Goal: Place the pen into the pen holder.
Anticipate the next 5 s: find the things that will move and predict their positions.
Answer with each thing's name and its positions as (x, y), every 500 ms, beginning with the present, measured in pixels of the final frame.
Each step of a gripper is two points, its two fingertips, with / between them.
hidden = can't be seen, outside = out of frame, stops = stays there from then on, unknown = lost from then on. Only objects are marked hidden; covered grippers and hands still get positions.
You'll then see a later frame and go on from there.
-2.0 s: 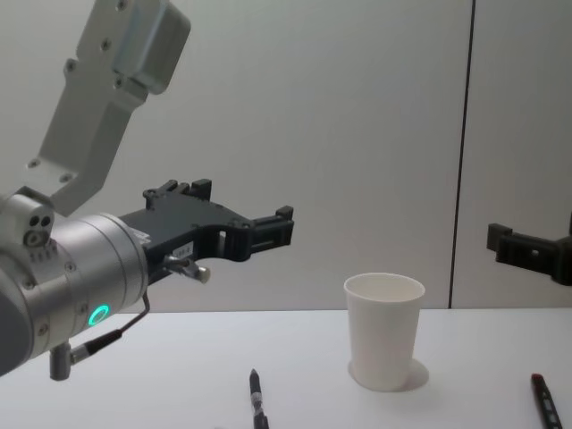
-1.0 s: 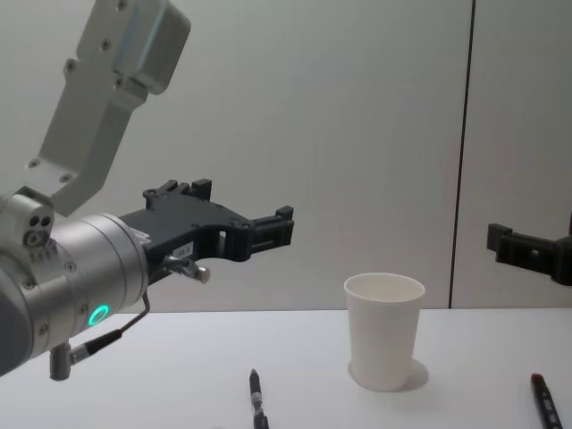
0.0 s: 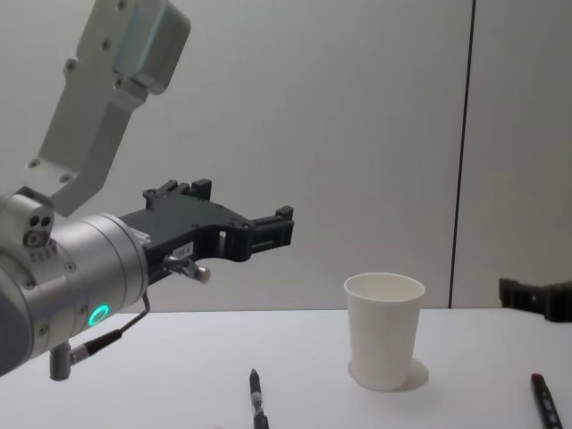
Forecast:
black marker with red ends: (551, 422) (551, 422) (551, 422) (551, 422) (542, 422) (542, 421) (534, 375) (514, 313) (477, 246) (425, 185) (387, 187)
right gripper: (507, 290)/(570, 285) (516, 343)/(570, 341) (507, 390)/(570, 390) (508, 409)/(570, 409) (526, 412)/(544, 411) (527, 411)/(545, 410) (521, 374)/(540, 371) (506, 313)/(525, 307) (471, 247)/(491, 241) (422, 189)/(441, 182) (386, 190)/(403, 184)

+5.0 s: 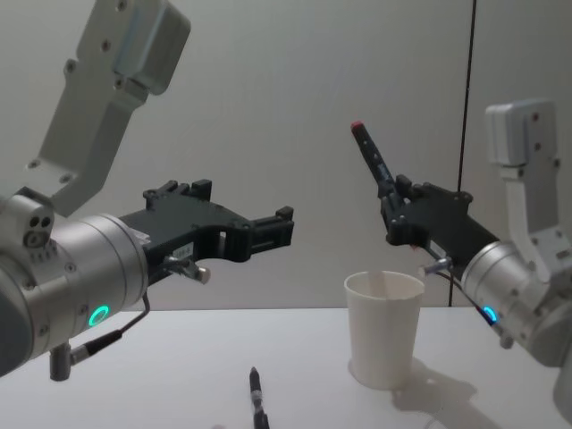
black marker with red ends: (387, 187) (371, 199) (369, 205) (371, 256) (387, 300) (391, 307) (391, 308) (389, 308) (388, 308) stops
right gripper: (386, 190)/(403, 184) (370, 203)/(387, 197) (369, 208)/(385, 202) (369, 209)/(392, 201) (363, 211)/(408, 195) (357, 212)/(418, 192) (362, 194)/(425, 178) (368, 173)/(433, 162) (375, 151)/(440, 145) (414, 158)/(483, 159) (470, 191)/(543, 195)

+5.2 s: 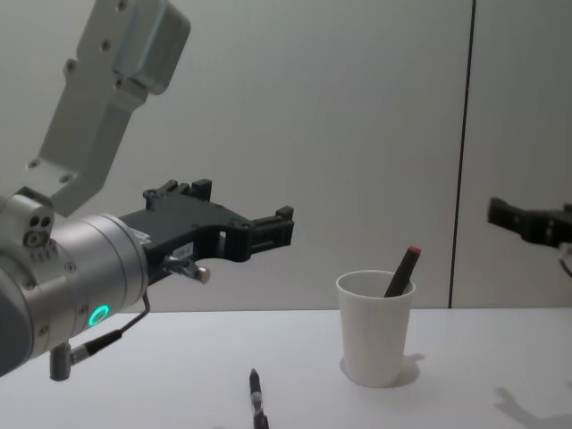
left gripper: (203, 189)/(285, 216) (203, 191)/(285, 218) (202, 198)/(284, 223) (201, 234)/(279, 254) (206, 274)/(282, 288) (214, 307)/(288, 319) (220, 332)/(292, 346) (225, 353)/(295, 371) (235, 372)/(292, 388) (245, 389)/(280, 399) (249, 402)/(262, 406)
right gripper: (495, 209)/(570, 214) (525, 238)/(570, 243) (551, 262)/(570, 268) (555, 267)/(570, 272) stops

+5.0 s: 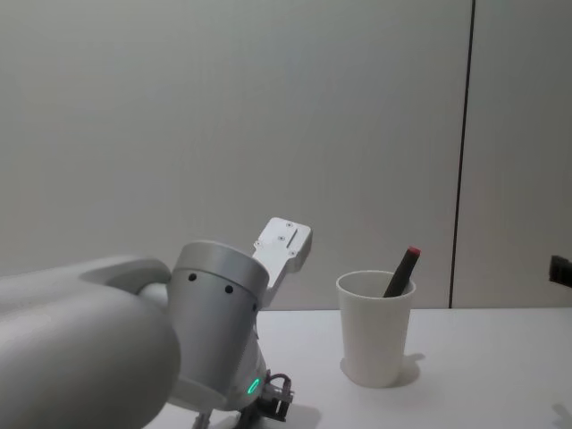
black ballpoint pen: (252, 408) (248, 408) (223, 356) (228, 292) (251, 230) (284, 178) (314, 150) (341, 134) (361, 136) (374, 148) (373, 153)
left gripper: (249, 402)/(262, 406) (245, 403)/(257, 407) (221, 348)/(234, 352) (227, 285)/(240, 289) (248, 224)/(261, 229) (276, 173)/(289, 179) (303, 146)/(315, 153) (328, 131)/(340, 141) (344, 135)/(357, 148) (352, 149)/(365, 166) (350, 155)/(363, 171)
right gripper: (556, 268)/(570, 273) (556, 268)/(570, 273) (556, 268)/(570, 273) (556, 268)/(570, 273) (556, 268)/(570, 273) (556, 268)/(570, 273) (556, 268)/(570, 273) (556, 268)/(570, 273) (554, 267)/(570, 272) (549, 258)/(570, 262) (534, 227)/(570, 228)

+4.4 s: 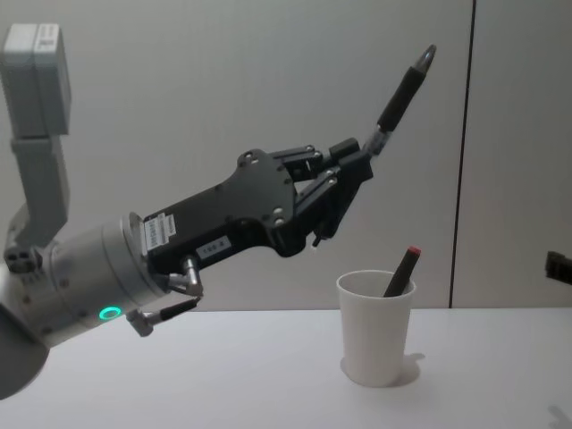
black ballpoint pen: (374, 147) (373, 152) (373, 156) (373, 159) (373, 159) (373, 159) (373, 159) (373, 159) (376, 159) (380, 159) (383, 159)
left gripper: (352, 148)/(366, 164) (350, 154)/(364, 170) (349, 159)/(362, 175) (348, 162)/(361, 179) stops
right gripper: (552, 265)/(570, 269) (537, 234)/(570, 235) (522, 203)/(570, 201) (512, 178)/(563, 171) (504, 165)/(539, 150) (480, 152)/(503, 132) (438, 130)/(463, 114) (397, 108)/(423, 96) (391, 94)/(414, 87) (393, 83)/(413, 79) (396, 72)/(412, 71)

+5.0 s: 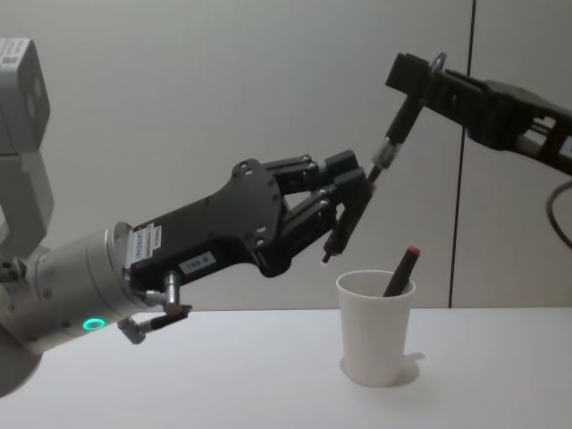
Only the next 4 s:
black ballpoint pen: (383, 159) (385, 157) (387, 155) (412, 159) (437, 164) (452, 175) (428, 208) (407, 254) (389, 308)
left gripper: (349, 160)/(365, 181) (346, 151)/(372, 196) (342, 143)/(380, 211) stops
right gripper: (396, 72)/(412, 71) (399, 70)/(415, 69) (402, 68)/(418, 68) (423, 84)/(438, 82) (443, 99)/(458, 96) (455, 118)/(470, 114) (433, 148)/(448, 145) (409, 164)/(433, 161) (382, 171)/(422, 167)

